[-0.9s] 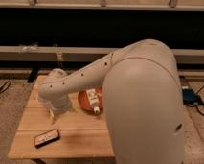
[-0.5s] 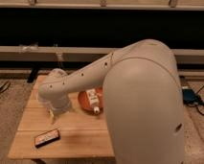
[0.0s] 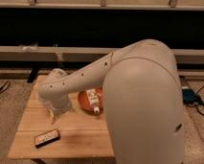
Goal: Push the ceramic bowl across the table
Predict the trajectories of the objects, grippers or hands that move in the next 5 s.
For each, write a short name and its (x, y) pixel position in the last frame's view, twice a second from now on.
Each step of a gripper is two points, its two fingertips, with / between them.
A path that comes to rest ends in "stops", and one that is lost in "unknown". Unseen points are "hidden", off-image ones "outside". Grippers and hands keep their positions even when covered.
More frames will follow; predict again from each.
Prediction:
red-brown ceramic bowl: (92, 99) (92, 99) (92, 99) (92, 99) (93, 99) (93, 98) (92, 98) (90, 103) (86, 113) (85, 119) (85, 124)
small white bottle: (93, 100) (93, 100) (93, 100) (93, 100) (93, 99) (93, 98) (92, 99) (90, 103) (91, 113) (91, 120) (91, 125)
robot's right gripper: (75, 114)/(52, 126) (75, 114)/(52, 126) (75, 114)/(52, 126) (75, 114)/(52, 125) (81, 104)/(61, 115) (82, 104)/(64, 114) (83, 108)/(65, 118) (83, 117)/(63, 126) (84, 128)/(63, 135) (82, 134)/(60, 140) (79, 142)/(56, 144)

